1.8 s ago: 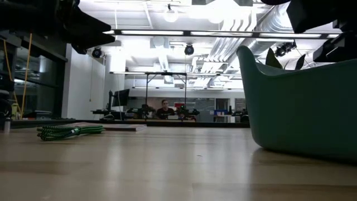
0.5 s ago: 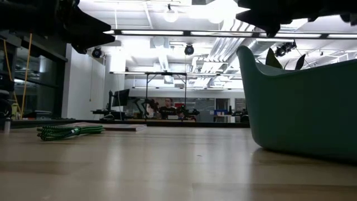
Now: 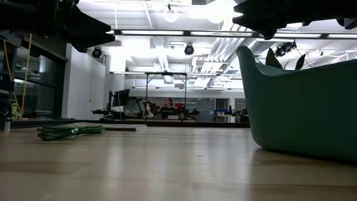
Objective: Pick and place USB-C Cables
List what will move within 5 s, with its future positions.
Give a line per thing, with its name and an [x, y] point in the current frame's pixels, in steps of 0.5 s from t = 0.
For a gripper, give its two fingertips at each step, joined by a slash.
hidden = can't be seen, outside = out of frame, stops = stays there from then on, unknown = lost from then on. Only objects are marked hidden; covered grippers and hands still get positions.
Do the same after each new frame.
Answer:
green braided cable bundle: [70, 132] [70, 132] [70, 132] [70, 132] [70, 132] [70, 132] [70, 132] [67, 132] [91, 111] [114, 86] [135, 60]
robot's left gripper: [114, 38]/[112, 32] [114, 38]/[112, 32] [114, 39]/[112, 31] [118, 38]/[123, 26] [114, 19]/[121, 7] [80, 80]/[92, 73] [83, 124]/[96, 121] [70, 138]/[83, 137] [74, 133]/[75, 133] [152, 53]/[152, 53] [162, 25]/[162, 25]

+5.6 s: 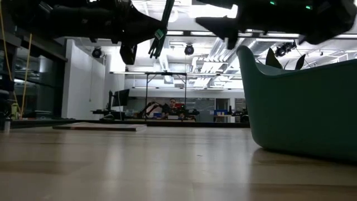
green braided cable bundle: [162, 28] [161, 27] [169, 28] [178, 30] [200, 29] [230, 27] [249, 25] hidden hidden hidden hidden
robot's left gripper: [166, 32]/[166, 32] [166, 31]/[166, 31] [166, 32]/[166, 32] [166, 36]/[166, 32] [144, 33]/[144, 23] [115, 21]/[113, 11] [113, 16]/[109, 4] stops
robot's right gripper: outside/[195, 19] [156, 3]/[165, 24] [157, 7]/[164, 22] [162, 16]/[163, 17] [198, 27]/[199, 27] [239, 18]/[239, 19] outside outside outside outside outside

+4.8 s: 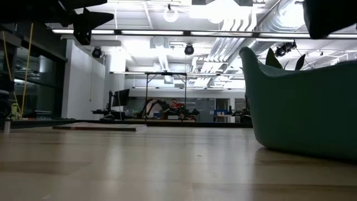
robot's left gripper: [113, 16]/[109, 4] [113, 16]/[109, 4] [113, 16]/[109, 4] [113, 16]/[109, 4] [113, 18]/[109, 7] [113, 18]/[109, 7] [113, 18]/[109, 7] [113, 19]/[110, 8] [118, 23]/[115, 8] [32, 78]/[33, 68] outside
robot's right gripper: outside outside outside [294, 28]/[285, 51] [246, 46]/[247, 53] [229, 29]/[230, 44] outside/[222, 7] outside/[222, 8] stops

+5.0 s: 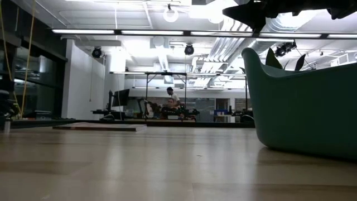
white cable bundle with red strap: hidden hidden hidden hidden hidden [8, 63] [68, 25] [129, 17] [156, 19] [168, 19] [170, 20]
robot's left gripper: outside outside outside outside outside outside [76, 35]/[76, 35] [136, 24]/[136, 24] [159, 26]/[159, 26] [173, 24]/[173, 24] [173, 27]/[173, 27]
robot's right gripper: outside/[222, 10] outside/[222, 10] outside/[222, 11] outside/[222, 12] outside/[222, 12] outside/[222, 12] outside/[222, 12] outside/[222, 6] [204, 8]/[206, 23] [185, 1]/[185, 20] [165, 4]/[167, 22]

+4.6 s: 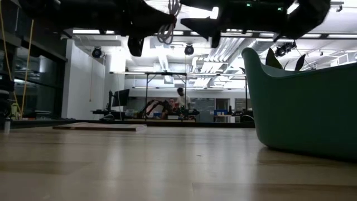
white cable bundle with red strap: [170, 20] [170, 20] [177, 26] [190, 34] [211, 31] [232, 28] [236, 22] hidden [337, 14] hidden hidden
robot's left gripper: [173, 27]/[173, 27] [173, 27]/[173, 27] [173, 33]/[173, 30] [156, 29]/[156, 20] [123, 22]/[121, 13] [118, 18]/[116, 9] stops
robot's right gripper: [180, 1]/[181, 20] [164, 3]/[166, 22] [169, 14]/[169, 16] [184, 24]/[184, 26] [214, 28]/[214, 29] [232, 14]/[232, 15] outside outside [343, 34]/[340, 37] outside outside

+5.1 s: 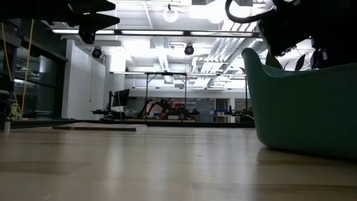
robot's left gripper: [118, 20]/[116, 11] [118, 20]/[116, 11] [118, 20]/[116, 11] [118, 20]/[116, 11] [118, 21]/[116, 11] [117, 16]/[113, 4] outside [93, 5]/outside [90, 26]/[90, 26] [88, 34]/[88, 34] [86, 41]/[86, 41]
robot's right gripper: outside outside outside outside/[294, 6] [267, 7]/[261, 30] outside outside/[225, 13] outside/[224, 13] outside/[225, 15] [252, 27]/[251, 30] [270, 37]/[270, 37]

